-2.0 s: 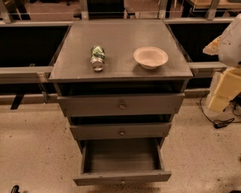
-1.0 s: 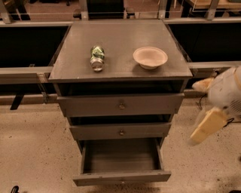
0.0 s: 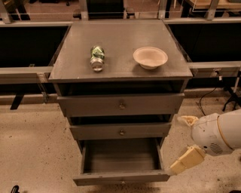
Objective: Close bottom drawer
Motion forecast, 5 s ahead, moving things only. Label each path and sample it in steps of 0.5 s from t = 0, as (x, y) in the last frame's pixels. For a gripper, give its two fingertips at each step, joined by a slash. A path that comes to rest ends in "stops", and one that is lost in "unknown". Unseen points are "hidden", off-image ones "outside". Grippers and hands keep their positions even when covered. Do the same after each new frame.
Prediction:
white robot gripper with yellow fingers: (178, 118)/(167, 173) (162, 135)/(155, 188) (147, 147)/(142, 191) (147, 145)/(143, 191) (146, 142)/(144, 189) (143, 145)/(145, 188) (142, 142)/(146, 184) (142, 143)/(146, 184) (140, 152)/(143, 180) (137, 164)/(139, 177) (134, 175)/(134, 178)

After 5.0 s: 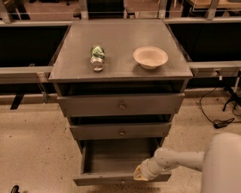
white robot gripper with yellow fingers: (134, 175)/(134, 178) (133, 181)/(134, 183) (133, 185)/(133, 187) (133, 187)/(134, 190) (133, 187)/(133, 190) (133, 183)/(134, 191) (134, 176)/(138, 191) (133, 179)/(134, 191) (133, 180)/(133, 189) (133, 179)/(134, 184) (133, 179)/(134, 182)

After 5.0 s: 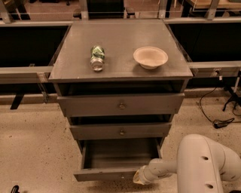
grey drawer with round knob: (122, 159) (122, 159) (122, 158) (121, 154) (121, 154) (121, 154) (121, 154) (121, 154) (121, 154) (121, 154) (121, 152)
white robot gripper with yellow fingers: (133, 179)/(134, 182) (133, 178)/(134, 184) (133, 173)/(135, 190) (134, 166)/(139, 191) (133, 169)/(136, 188) (132, 172)/(132, 180) (131, 172)/(131, 175) (131, 170)/(131, 173) (130, 170)/(131, 172) (130, 170)/(131, 172) (131, 165)/(132, 177)

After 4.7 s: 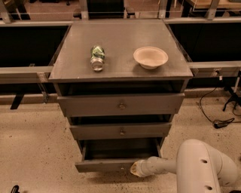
grey drawer with round knob: (121, 154) (121, 151) (121, 149) (121, 149) (121, 149) (121, 149) (121, 149) (121, 149) (121, 149) (121, 148) (121, 146)
white robot gripper with yellow fingers: (130, 170)/(131, 172) (131, 163)/(132, 179) (132, 156)/(134, 185) (131, 158)/(132, 181) (129, 164)/(129, 173) (130, 164)/(130, 167) (130, 161)/(130, 164) (130, 161)/(130, 163) (130, 160)/(130, 164) (130, 158)/(130, 166) (131, 154)/(132, 171)

